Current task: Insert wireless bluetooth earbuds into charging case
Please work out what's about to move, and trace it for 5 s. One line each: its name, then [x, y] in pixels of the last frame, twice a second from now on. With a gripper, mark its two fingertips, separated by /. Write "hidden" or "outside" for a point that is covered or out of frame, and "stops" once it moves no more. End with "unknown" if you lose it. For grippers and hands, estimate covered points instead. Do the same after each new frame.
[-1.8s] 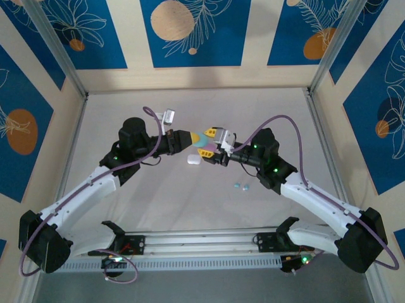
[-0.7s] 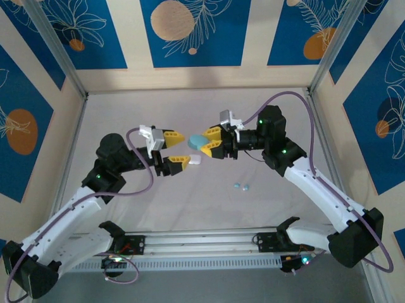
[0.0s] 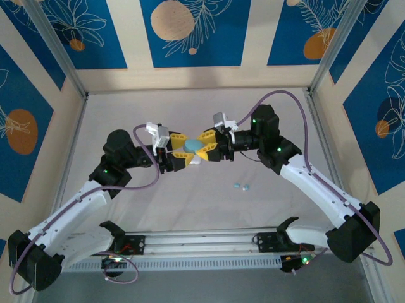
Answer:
light blue charging case: [194, 146] [194, 146] [194, 145] [193, 142] [191, 144] [190, 144] [189, 141] [189, 138] stops
robot's left gripper: [191, 141]/[193, 153] [192, 142]/[195, 153] [193, 143]/[194, 151] [193, 143]/[194, 151] [190, 143]/[192, 150] [188, 142]/[191, 149] [188, 138]/[191, 146] [188, 136]/[191, 143] [187, 133]/[191, 142] stops
robot's right gripper: [197, 141]/[199, 134] [196, 141]/[198, 133] [196, 140]/[198, 132] [199, 129]/[205, 119] [201, 126]/[210, 118] [226, 124]/[237, 121] [198, 125]/[205, 131] [190, 125]/[193, 130] stops

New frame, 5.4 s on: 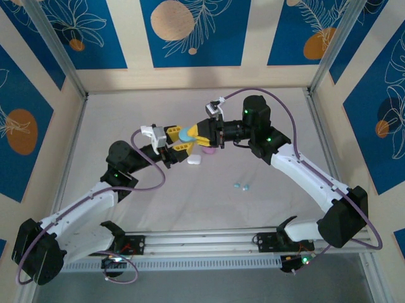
robot's left gripper: [188, 130]/[193, 141] [187, 129]/[193, 140] [189, 132]/[193, 139] [191, 135]/[194, 142] [192, 135]/[194, 142] [193, 136]/[196, 143] [194, 137]/[196, 144] [190, 135]/[192, 143] stops
robot's right gripper: [189, 125]/[190, 128] [189, 125]/[190, 128] [191, 123]/[194, 130] [204, 131]/[214, 125] [202, 133]/[214, 126] [206, 122]/[218, 118] [207, 119]/[220, 117] [243, 114]/[263, 116] [252, 163]/[262, 168] [248, 179]/[257, 183] [239, 173]/[248, 175]

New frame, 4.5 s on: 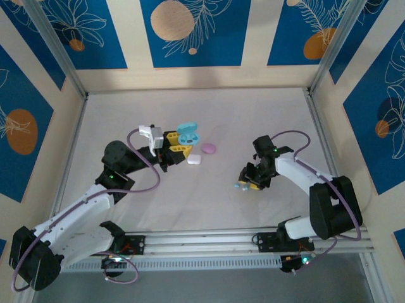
light blue earbud: [237, 186] [236, 186] [236, 187] [235, 188] [236, 189] [236, 190] [236, 190] [236, 191] [221, 169] [207, 154] [197, 148]
robot's right gripper: [248, 179]/[257, 183] [239, 173]/[248, 175] [237, 174]/[245, 175] [236, 181]/[245, 181] [237, 183]/[245, 183] [239, 181]/[245, 181] [239, 183]/[244, 183] [240, 183]/[243, 183] [222, 160]/[225, 161] [209, 142]/[210, 143] [197, 132]/[199, 132]

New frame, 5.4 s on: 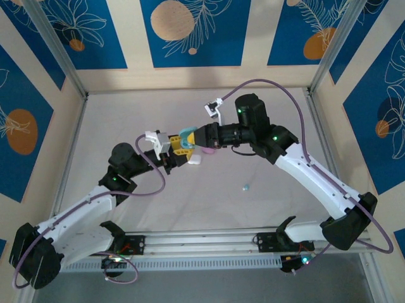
light blue earbud: [246, 187] [246, 187] [246, 187] [246, 187] [246, 187] [246, 187] [246, 187] [246, 187] [244, 187] [236, 184] [235, 183]
robot's right gripper: [191, 131]/[193, 131] [189, 129]/[191, 129] [187, 129]/[190, 129] [188, 129]/[194, 130] [190, 128]/[198, 129] [251, 128]/[260, 130] [255, 178]/[263, 183] [251, 182]/[257, 187] [247, 182]/[253, 185] [241, 175]/[247, 178] [237, 175]/[244, 177]

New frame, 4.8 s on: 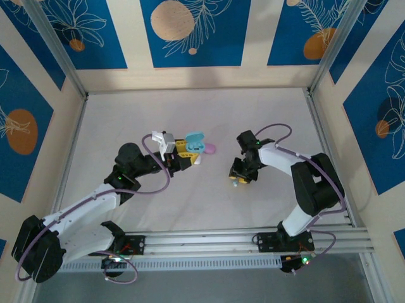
light blue charging case: [195, 143] [195, 143] [195, 143] [195, 143] [195, 142] [199, 145] [207, 151] stops
light blue earbud: [192, 148] [192, 148] [192, 148] [192, 148] [192, 147] [196, 150] [203, 155] stops
light blue earbud: [235, 184] [234, 182] [235, 184] [235, 184] [235, 175] hidden [240, 149] [230, 144] [216, 149] [210, 152] [210, 153]
robot's left gripper: [195, 145]/[197, 151] [195, 145]/[197, 151] [195, 145]/[197, 152] [194, 145]/[197, 151] [193, 144]/[196, 151] [199, 148]/[202, 154] [207, 154]/[209, 160] [206, 152]/[208, 159] stops
robot's right gripper: [239, 174]/[246, 177] [236, 175]/[242, 177] [238, 177]/[243, 178] [239, 177]/[242, 177] [238, 165]/[241, 166] [246, 148]/[249, 149] [247, 139]/[250, 140] [236, 132]/[238, 133] [218, 137]/[220, 137] [212, 141]/[214, 141] [213, 141]/[216, 141]

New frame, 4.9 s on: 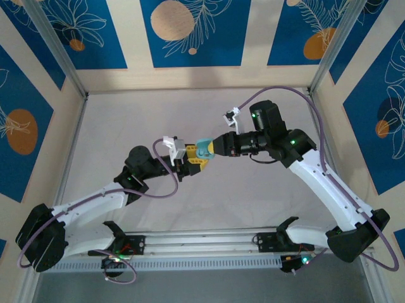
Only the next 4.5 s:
light blue charging case: [205, 149] [205, 149] [204, 148] [204, 149] [204, 151] [204, 150] [203, 150] [210, 149] [210, 157] [209, 168]
robot's left gripper: [205, 151]/[207, 158] [205, 151]/[207, 158] [205, 150]/[207, 157] [204, 150]/[207, 157] [203, 149]/[206, 156] [203, 148]/[206, 156] [202, 146]/[206, 155] [199, 143]/[206, 158] [183, 136]/[196, 151] [166, 142]/[185, 152]
robot's right gripper: [213, 141]/[216, 141] [213, 141]/[217, 141] [216, 137]/[224, 138] [215, 120]/[225, 123] [207, 135]/[217, 137] [204, 143]/[212, 147] [204, 141]/[206, 144] [214, 138]/[216, 141] [222, 156]/[225, 160] [211, 165]/[214, 168]

